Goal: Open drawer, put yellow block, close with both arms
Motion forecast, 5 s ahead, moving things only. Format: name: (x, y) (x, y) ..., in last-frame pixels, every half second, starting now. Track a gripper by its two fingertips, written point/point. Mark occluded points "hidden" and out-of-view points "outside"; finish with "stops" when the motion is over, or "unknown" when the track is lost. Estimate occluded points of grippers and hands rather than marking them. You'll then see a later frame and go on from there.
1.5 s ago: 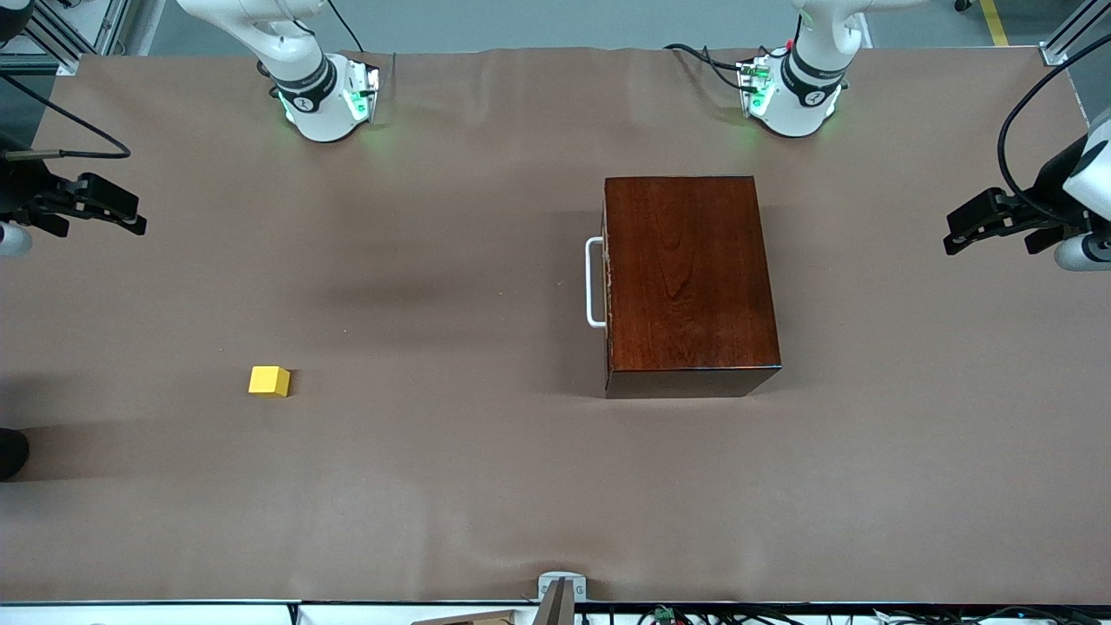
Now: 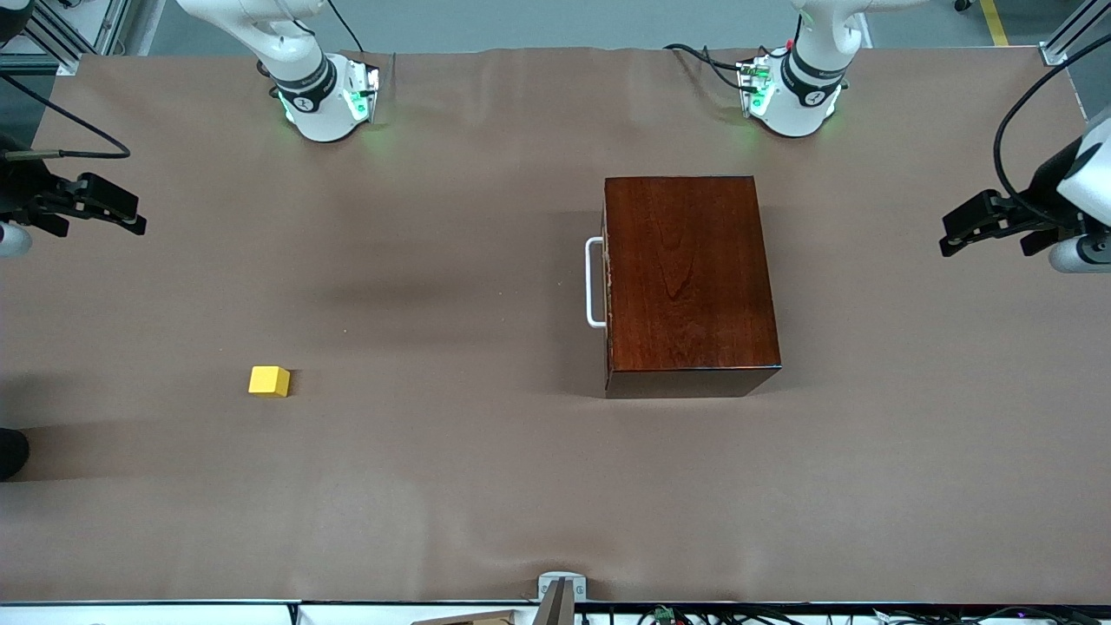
wooden drawer with white handle: (661, 285) (661, 285) (661, 285) (661, 285) (661, 285) (661, 285) (661, 285) (661, 285) (654, 285) (644, 285) (630, 285)
robot's left gripper: (947, 251)/(1024, 249) (801, 229)/(874, 227) (615, 181)/(682, 175) (520, 187)/(577, 177) (508, 233)/(559, 229) (523, 256)/(571, 260) (548, 272)/(594, 274) (550, 272)/(595, 273) (539, 275)/(585, 274) (525, 276)/(571, 274) (508, 279)/(556, 277)
robot's right gripper: (70, 230)/(141, 228) (67, 231)/(137, 230) (67, 233)/(137, 233) (80, 241)/(146, 241) (96, 263)/(160, 260) (143, 310)/(202, 304) (179, 336)/(233, 330) (207, 350)/(258, 343) (217, 363)/(266, 356) (225, 388)/(273, 383) (233, 387)/(279, 382)

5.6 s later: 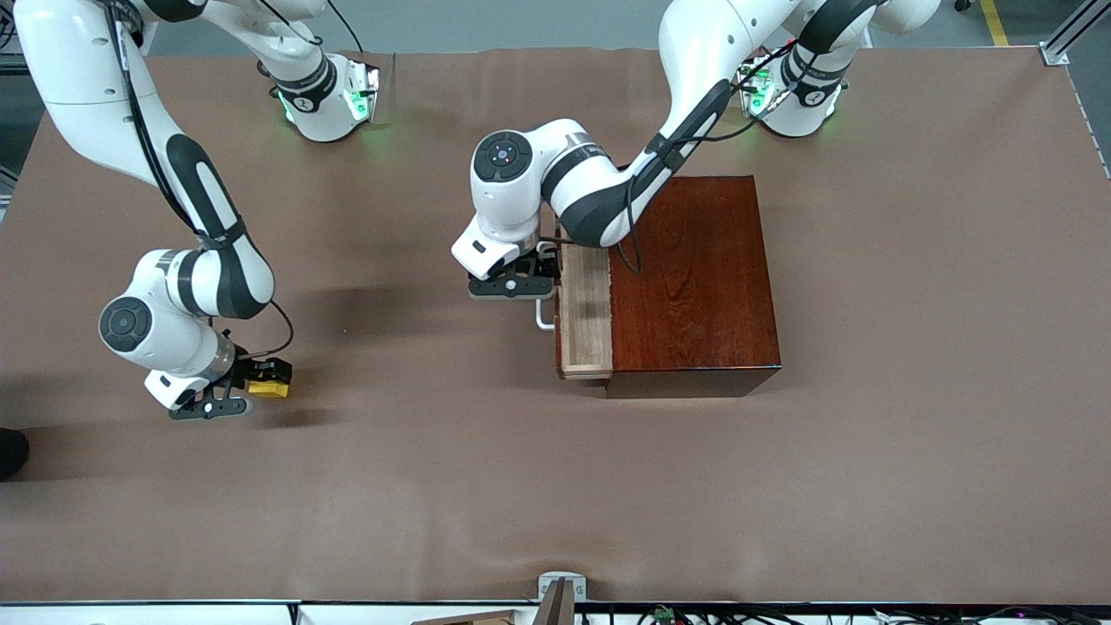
yellow block: (269, 380) (265, 380) (245, 374) (225, 360) (224, 351) (229, 345) (247, 340) (306, 333) (386, 321) (461, 308) (513, 295)
wooden drawer with white handle: (614, 285) (601, 285) (594, 285) (589, 285) (580, 285) (570, 285) stops
robot's left gripper: (492, 283)/(541, 282) (474, 275)/(523, 277) (472, 274)/(521, 276) (467, 272)/(516, 275) (456, 269)/(505, 273) (447, 267)/(497, 272) (416, 244)/(468, 249) (466, 250)/(523, 248) (624, 231)/(691, 235) (812, 228)/(884, 228) (890, 239)/(961, 234)
robot's right gripper: (241, 384)/(285, 379) (250, 383)/(276, 381) (234, 379)/(260, 371) (205, 364)/(230, 348) (202, 357)/(219, 330) (212, 363)/(216, 332) (244, 359)/(243, 328) (296, 352)/(291, 321) (383, 335)/(379, 303) (456, 320)/(456, 289) (506, 308)/(506, 279)

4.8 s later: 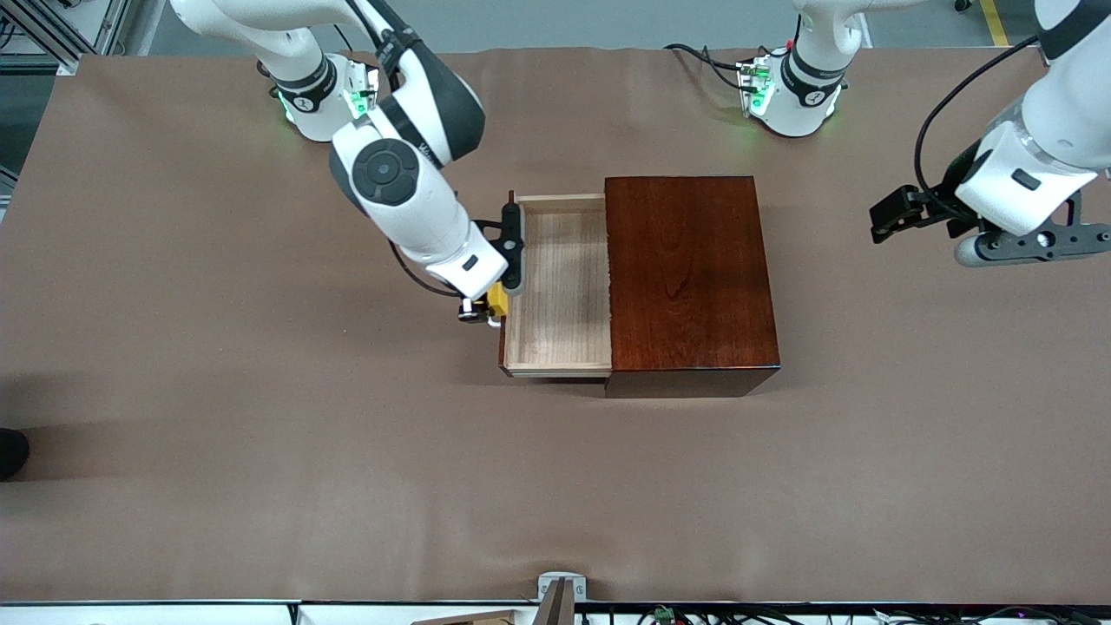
yellow block: (497, 300) (552, 281) (560, 281) stops
robot's left gripper: (877, 237)/(948, 231) (914, 242)/(987, 245) (916, 245)/(989, 247) (914, 246)/(988, 249) (921, 248)/(995, 250) (917, 248)/(991, 250) (861, 245)/(932, 253) (670, 202)/(730, 231) (532, 187)/(570, 227) (491, 219)/(498, 267) (495, 252)/(495, 297)
robot's right gripper: (489, 311)/(489, 282) (547, 293)/(545, 265) (560, 287)/(557, 260) (563, 291)/(562, 265) (564, 302)/(563, 256) (525, 296)/(531, 246) (364, 353)/(395, 301) (232, 367)/(285, 324) (119, 322)/(187, 296) (101, 242)/(173, 234) (76, 235)/(147, 233)

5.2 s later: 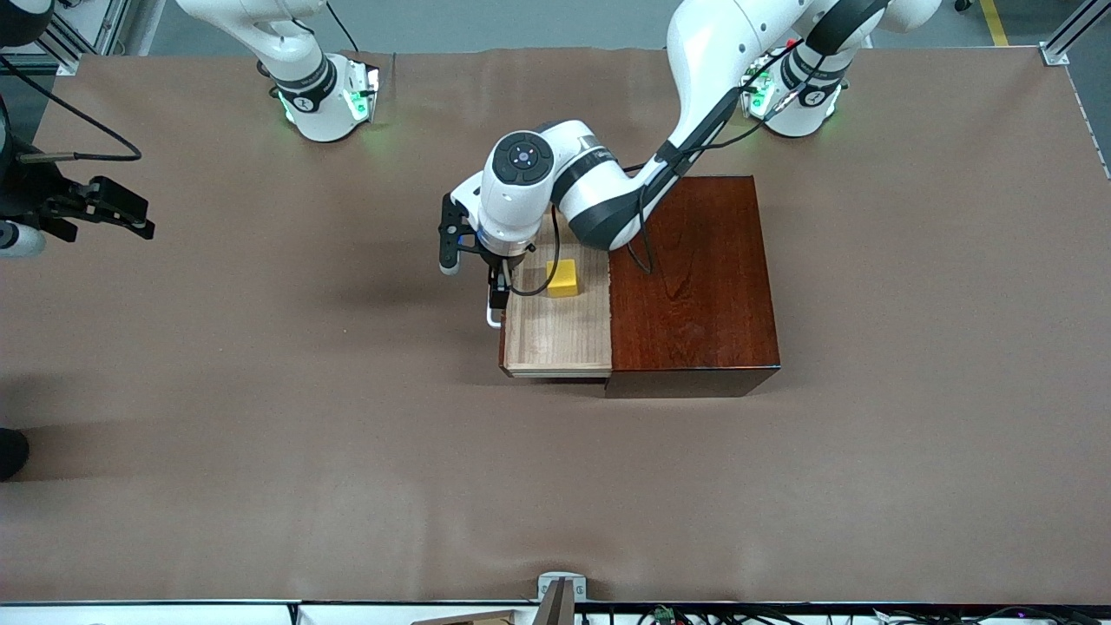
wooden drawer with white handle: (564, 285) (580, 288) (619, 287) (654, 286) stops
robot's left gripper: (496, 253)/(495, 299) (513, 257)/(514, 304) (553, 255)/(555, 302) (600, 259)/(605, 307) (586, 269)/(592, 317) (555, 273)/(575, 321) (709, 245)/(769, 279) (853, 266)/(929, 280) (879, 272)/(955, 266) (899, 215)/(976, 205) (943, 231)/(1020, 227)
robot's right gripper: (78, 235)/(149, 232) (71, 233)/(142, 232) (59, 226)/(129, 227) (55, 220)/(125, 226) (66, 220)/(136, 223) (74, 219)/(145, 221) (73, 216)/(145, 217) (89, 214)/(161, 213) (91, 212)/(164, 210) (99, 209)/(172, 207) (100, 209)/(172, 206)

